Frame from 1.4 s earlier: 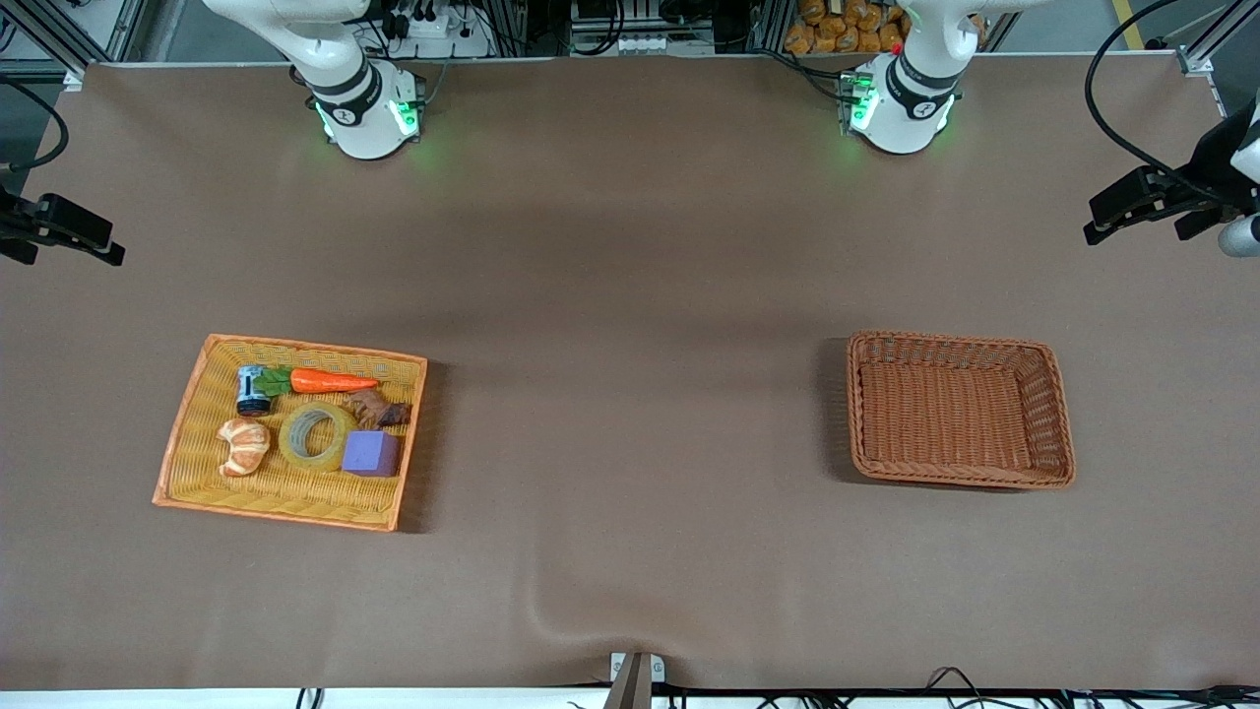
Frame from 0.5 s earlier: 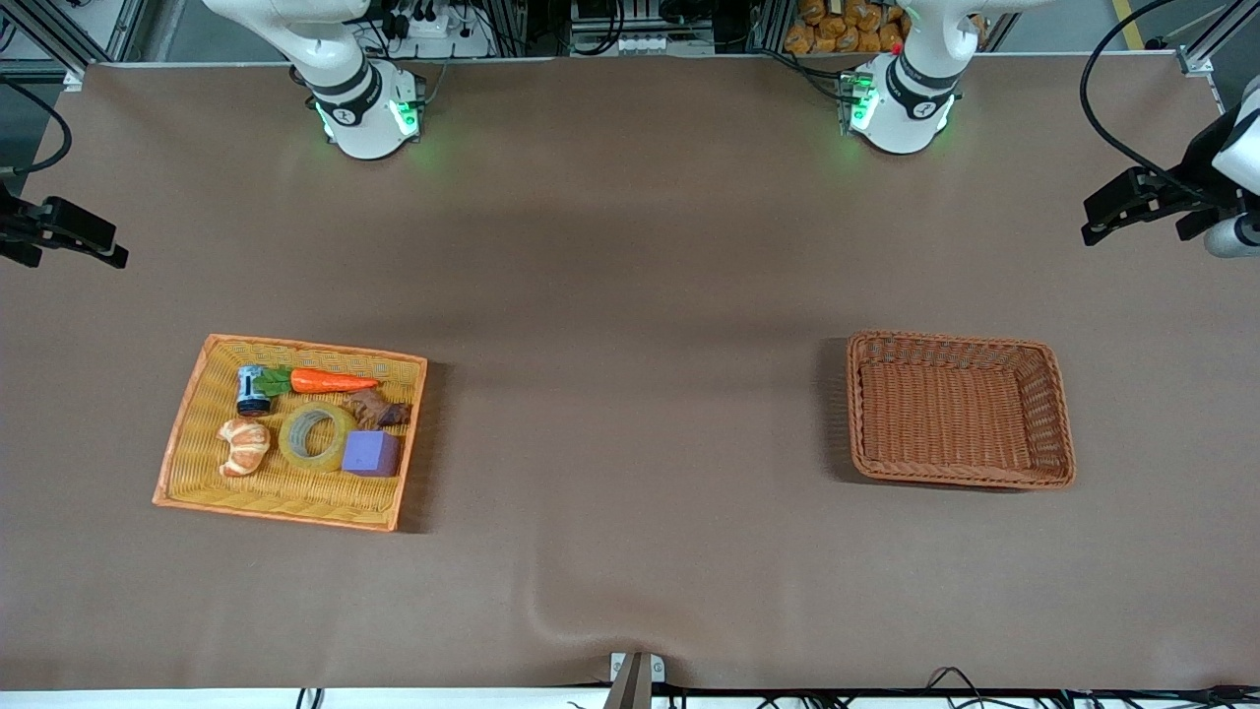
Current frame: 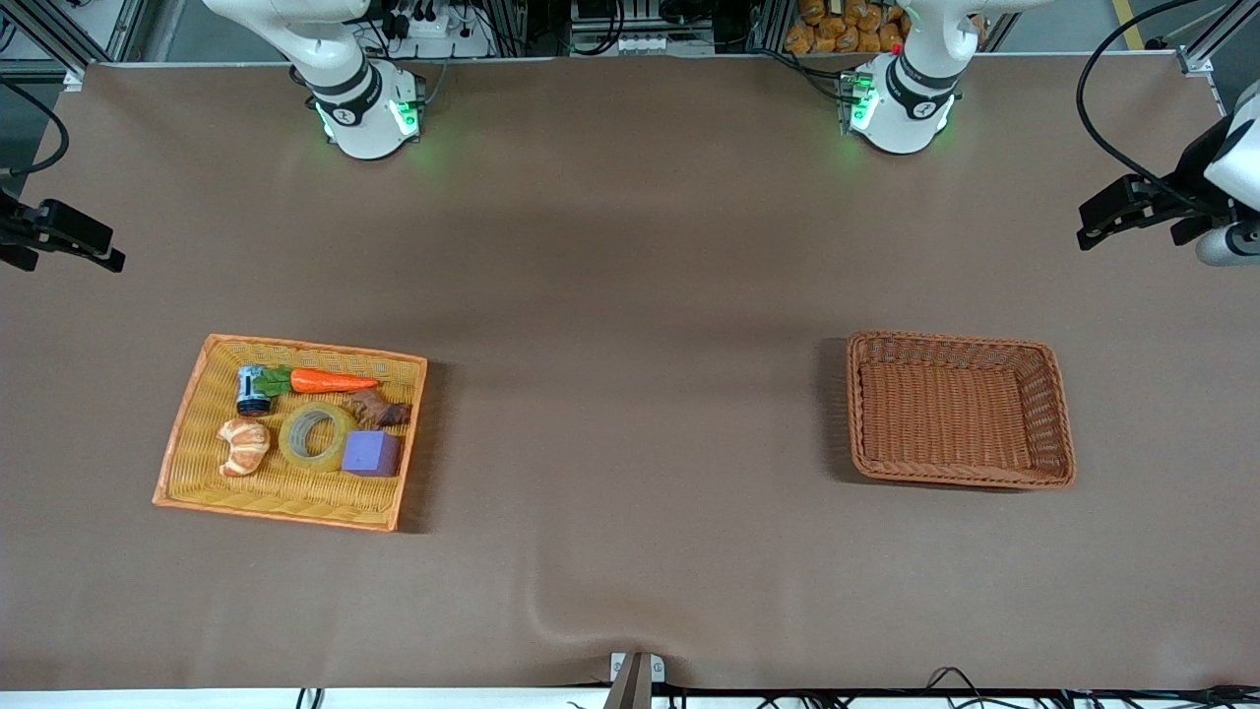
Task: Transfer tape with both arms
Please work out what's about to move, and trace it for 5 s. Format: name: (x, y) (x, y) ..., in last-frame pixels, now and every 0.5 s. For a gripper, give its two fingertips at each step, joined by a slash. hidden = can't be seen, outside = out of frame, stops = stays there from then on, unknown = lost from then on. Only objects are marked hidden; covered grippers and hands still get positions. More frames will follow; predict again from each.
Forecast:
yellow tape roll: (317, 435) (317, 435) (317, 435) (317, 435) (317, 435) (317, 435) (319, 430) (343, 400) (503, 352) (634, 347) (655, 349)
robot's left gripper: (1084, 244)/(1169, 239) (1063, 260)/(1145, 256) (1060, 263)/(1142, 259) (1043, 296)/(1122, 293) (1022, 318)/(1099, 316) (1022, 320)/(1098, 318) (1018, 320)/(1094, 318) (1018, 320)/(1094, 318) (992, 322)/(1068, 324) (911, 338)/(983, 342) (854, 370)/(922, 371)
robot's right gripper: (38, 263)/(119, 264) (46, 267)/(126, 268) (173, 354)/(243, 347) (250, 413)/(307, 387) (298, 423)/(340, 389) (326, 411)/(347, 394) (326, 405)/(336, 397) (297, 375)/(308, 366) (548, 317)/(562, 311) (653, 328)/(665, 323) (670, 330)/(683, 324)

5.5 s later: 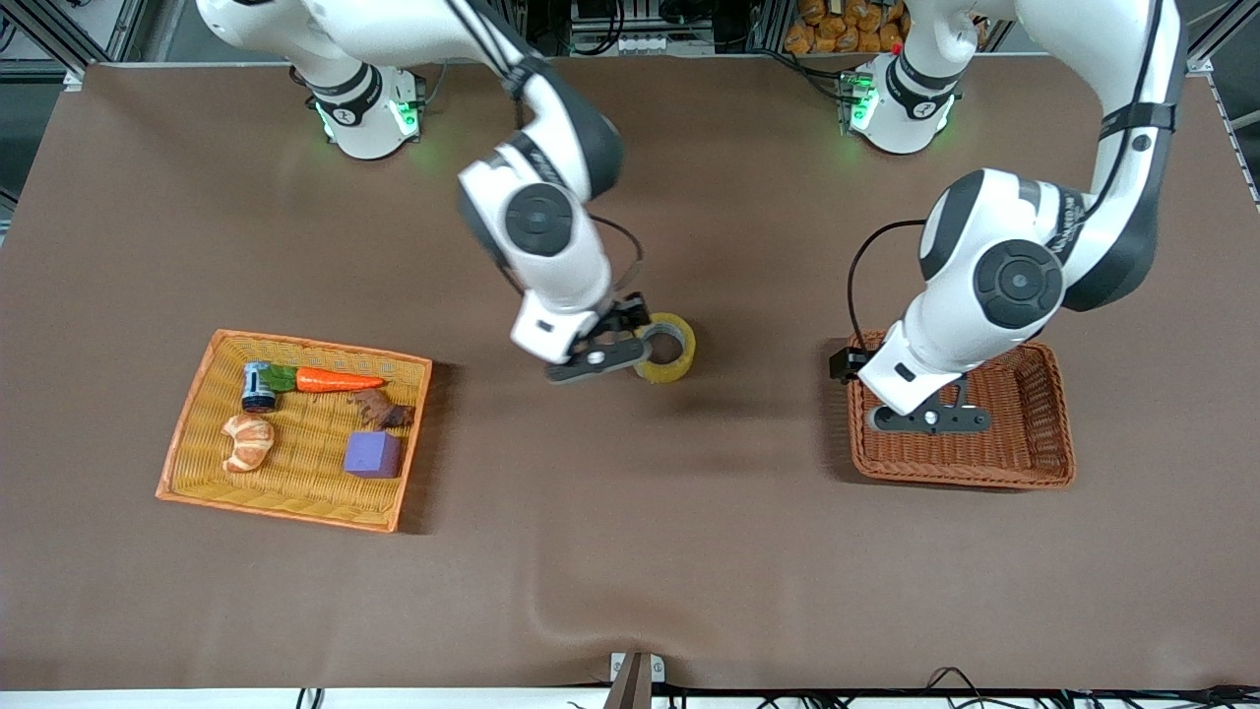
yellow tape roll: (661, 347) (661, 347) (661, 347) (661, 347) (661, 347) (687, 362) (770, 380) (882, 392) (913, 398) stops
robot's left gripper: (844, 378)/(909, 379) (755, 356)/(815, 358) (674, 348)/(728, 346) (670, 354)/(721, 352) (668, 350)/(714, 350) (685, 355)/(697, 355) (799, 377)/(813, 376) (928, 394)/(941, 394) (939, 401)/(952, 401) (937, 410)/(980, 412) (984, 403)/(1052, 407)
robot's right gripper: (574, 349)/(627, 333) (423, 348)/(490, 343) (203, 317)/(276, 320) (86, 269)/(161, 267) (51, 260)/(127, 259) (60, 266)/(136, 266) (65, 266)/(141, 265) (74, 261)/(149, 259) (66, 265)/(144, 263) stops

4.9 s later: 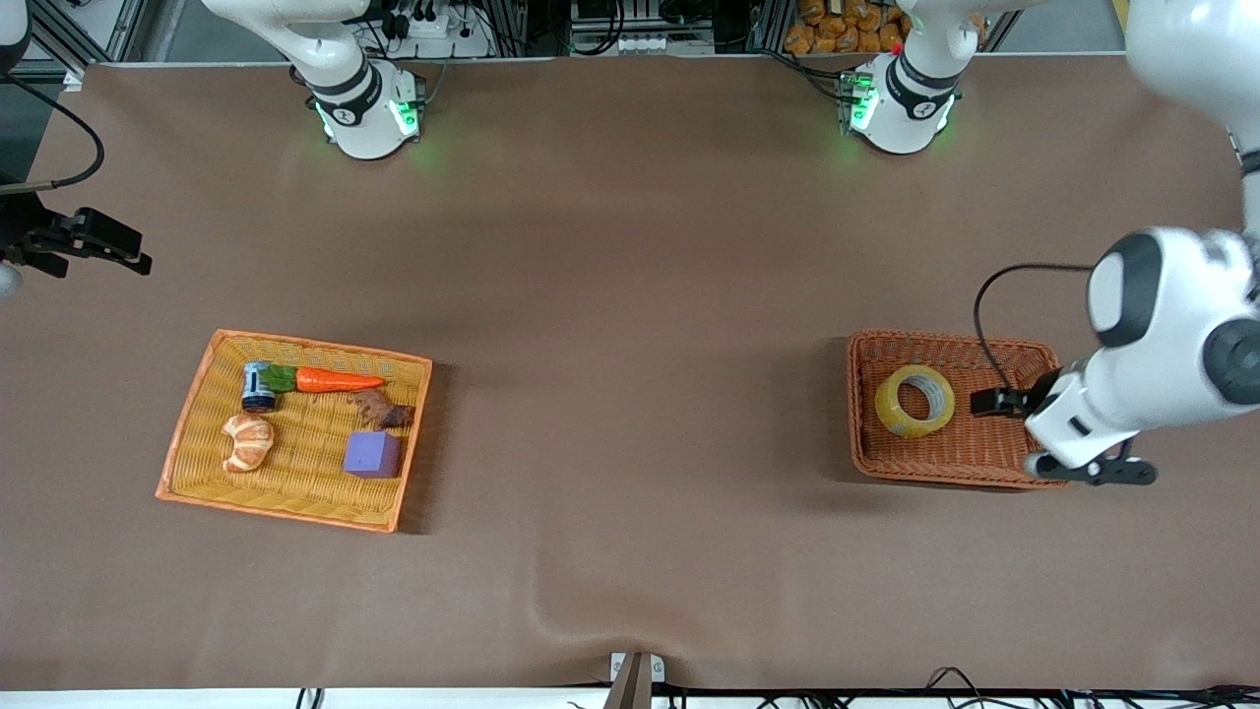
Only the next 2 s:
robot's left gripper: (979, 410)/(1045, 413) (1022, 339)/(1103, 344) (1041, 309)/(1125, 313) (1053, 295)/(1136, 298) (1047, 285)/(1131, 288)

